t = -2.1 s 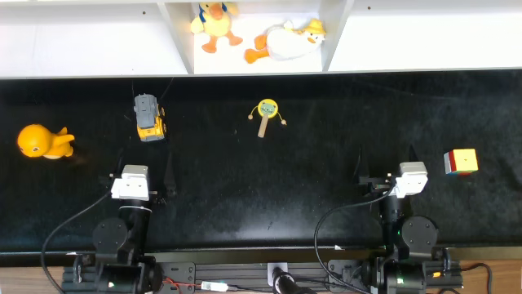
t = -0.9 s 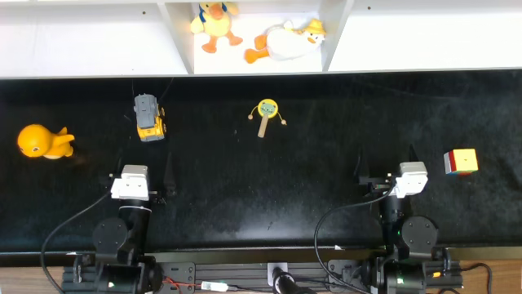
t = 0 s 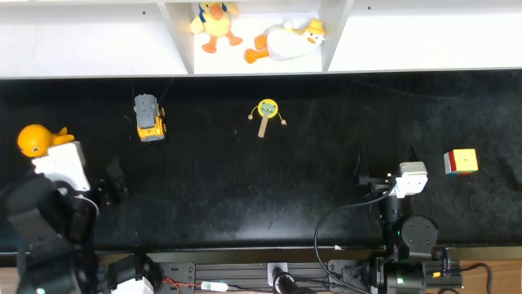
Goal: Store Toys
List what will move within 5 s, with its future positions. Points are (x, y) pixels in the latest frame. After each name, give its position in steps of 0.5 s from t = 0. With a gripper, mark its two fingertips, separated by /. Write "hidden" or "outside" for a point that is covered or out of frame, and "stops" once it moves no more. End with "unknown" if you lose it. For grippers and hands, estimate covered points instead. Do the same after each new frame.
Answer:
orange dinosaur toy: (46, 142) (46, 142) (46, 142) (46, 142) (46, 142) (52, 126) (52, 99) (45, 71) (49, 55) (53, 51) (55, 48)
robot's left gripper: (70, 171)/(118, 158) (46, 154)/(90, 139) (14, 163)/(59, 146) (13, 155)/(56, 142) (25, 144)/(38, 141) (49, 133)/(55, 132) (29, 94)/(35, 92) (22, 65)/(28, 64) (31, 51)/(36, 50) (33, 50)/(39, 49) (40, 43)/(52, 40)

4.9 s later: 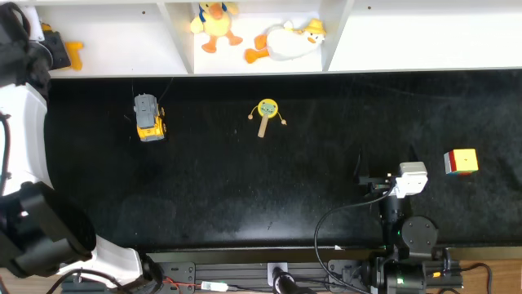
yellow and grey toy truck: (149, 118) (149, 118) (149, 118) (149, 118) (149, 118) (148, 117) (146, 116) (141, 112) (134, 96) (137, 56) (142, 44)
robot's left gripper: (39, 45)/(51, 42) (26, 48)/(69, 39) (29, 62)/(75, 52) (53, 117)/(98, 105) (125, 120)/(164, 110) (128, 129)/(162, 116) (136, 122)/(152, 115) (126, 122)/(143, 116) (119, 104)/(136, 100) (123, 56)/(141, 54) (120, 48)/(157, 44)

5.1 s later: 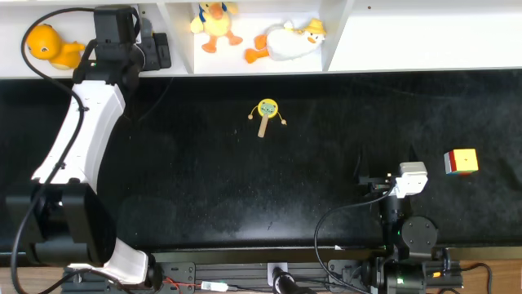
robot's left gripper: (118, 49)/(159, 44) (113, 97)/(156, 92) (103, 124)/(151, 123) (126, 150)/(169, 152) stops
robot's right gripper: (364, 147)/(410, 145) (364, 147)/(410, 145) (364, 147)/(410, 145) (364, 147)/(410, 145) (364, 147)/(410, 145) (364, 147)/(410, 145) (346, 156)/(389, 149) (328, 158)/(370, 157) (276, 140)/(318, 140) (246, 114)/(285, 113) (251, 119)/(287, 118)

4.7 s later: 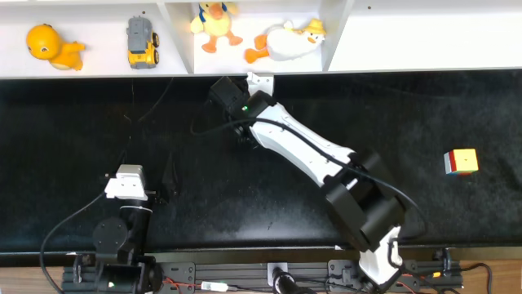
yellow rattle drum: hidden (267, 115) (267, 115) (267, 115) hidden hidden hidden (376, 85) (365, 42) (361, 39) (361, 39)
robot's right gripper: (250, 118)/(287, 116) (250, 120)/(285, 118) (249, 123)/(275, 121) (253, 126)/(267, 125) (261, 124)/(264, 124) (288, 137)/(292, 137) (372, 134)/(375, 136) (375, 94)/(379, 94) (367, 56)/(371, 56) (350, 55)/(374, 53) (358, 113)/(401, 109)

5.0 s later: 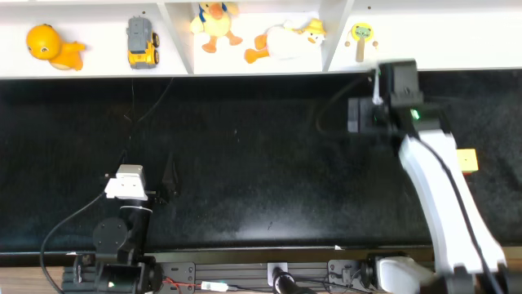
multicoloured puzzle cube: (461, 162) (461, 162) (461, 162) hidden hidden hidden (460, 162) (459, 161) (454, 141) (449, 117) (445, 89)
robot's right gripper: (358, 113)/(401, 109) (376, 131)/(426, 129) (377, 130)/(427, 129) (406, 139)/(454, 137) (430, 167)/(474, 164) (446, 171)/(491, 172) (441, 172)/(483, 172) (442, 167)/(473, 165) (447, 164)/(468, 163) (440, 120)/(461, 118) (434, 77)/(454, 74)

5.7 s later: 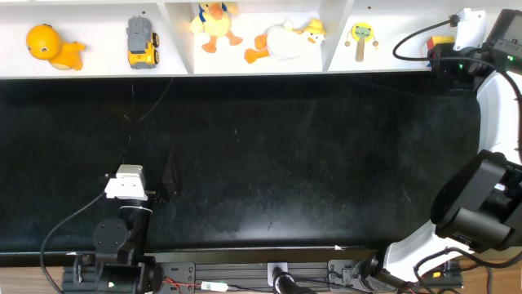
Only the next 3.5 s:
robot's right gripper: (433, 55)/(453, 53) (424, 56)/(463, 50) (410, 96)/(451, 91) (372, 116)/(416, 118) (363, 143)/(407, 144) (376, 144)/(421, 148) stops

